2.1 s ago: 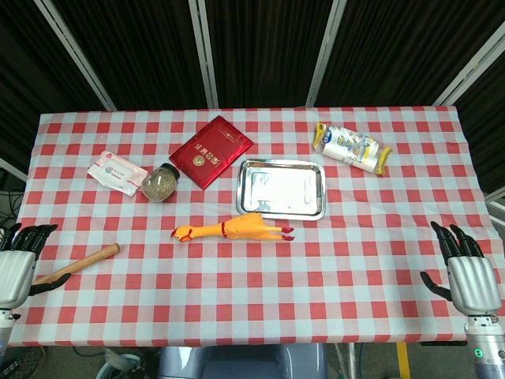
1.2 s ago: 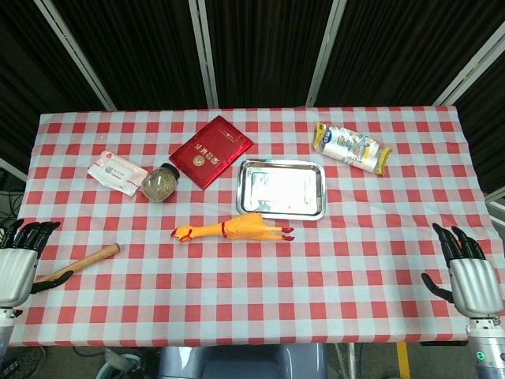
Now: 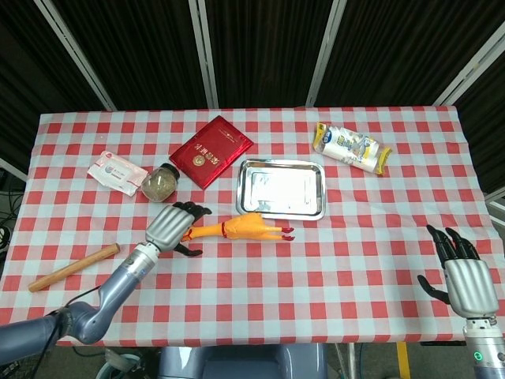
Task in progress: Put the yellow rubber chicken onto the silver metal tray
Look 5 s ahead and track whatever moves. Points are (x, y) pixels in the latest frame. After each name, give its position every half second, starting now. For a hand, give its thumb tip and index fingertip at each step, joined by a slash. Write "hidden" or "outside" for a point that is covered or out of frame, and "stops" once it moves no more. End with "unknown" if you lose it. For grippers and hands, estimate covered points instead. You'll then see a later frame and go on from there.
yellow rubber chicken: (236, 228) (236, 228) (236, 228) (236, 227) (242, 228) (251, 225) (270, 225) (293, 235) (300, 237) (304, 238) (305, 236)
left robot hand: (202, 252)/(211, 212) (215, 246)/(220, 209) (222, 241)/(222, 212) (221, 232)/(221, 216) (227, 233)/(228, 217) (234, 227)/(237, 210) (252, 227)/(259, 209) (275, 236)/(283, 219) (281, 239)/(290, 221) (284, 243)/(293, 225) (285, 244)/(293, 225)
right robot hand: (418, 276)/(428, 225) (421, 277)/(431, 227) (427, 280)/(439, 229) (432, 282)/(446, 231) (425, 281)/(436, 230) (391, 281)/(395, 228) (343, 287)/(335, 222) (326, 270)/(320, 208) (320, 263)/(316, 205) (320, 254)/(318, 208) (323, 246)/(321, 220)

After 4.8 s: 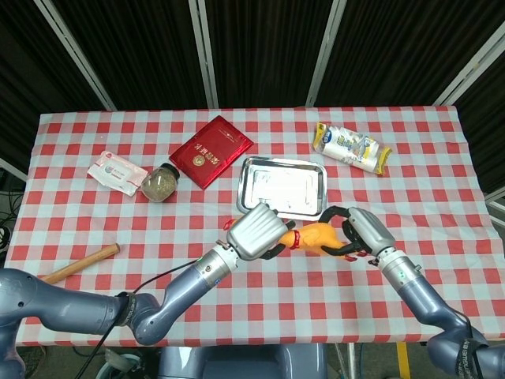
right robot hand: (322, 247)/(320, 221) (324, 243)/(324, 218) (328, 256)/(322, 208) (330, 253)/(321, 212) (331, 243)/(323, 217) (332, 248)/(325, 220) (334, 254)/(323, 212) (334, 271)/(321, 217) (330, 262)/(319, 211) (331, 251)/(324, 217) (331, 255)/(325, 209)

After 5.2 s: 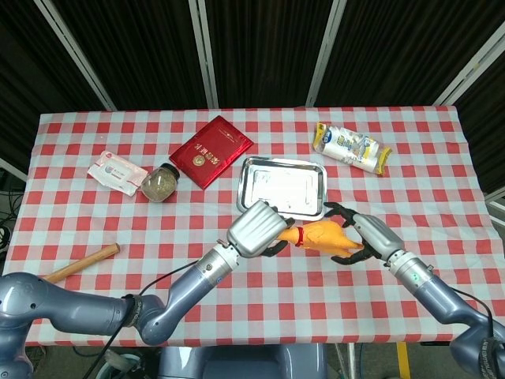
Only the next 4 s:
yellow rubber chicken: (309, 235) (302, 234) (279, 202) (271, 183) (278, 184) (277, 189) stops
left robot hand: (287, 242)/(293, 223) (280, 237)/(284, 219) (259, 210)/(257, 193) (254, 192)/(249, 177) (263, 195)/(259, 174) (262, 206)/(262, 157) (237, 204)/(238, 152) (150, 221)/(143, 169) (86, 255)/(69, 206)
right robot hand: (331, 258)/(324, 204) (345, 260)/(340, 199) (365, 252)/(367, 190) (370, 251)/(373, 189) (375, 249)/(379, 188) (374, 248)/(379, 187) (379, 244)/(386, 182) (398, 236)/(411, 175) (413, 250)/(426, 192)

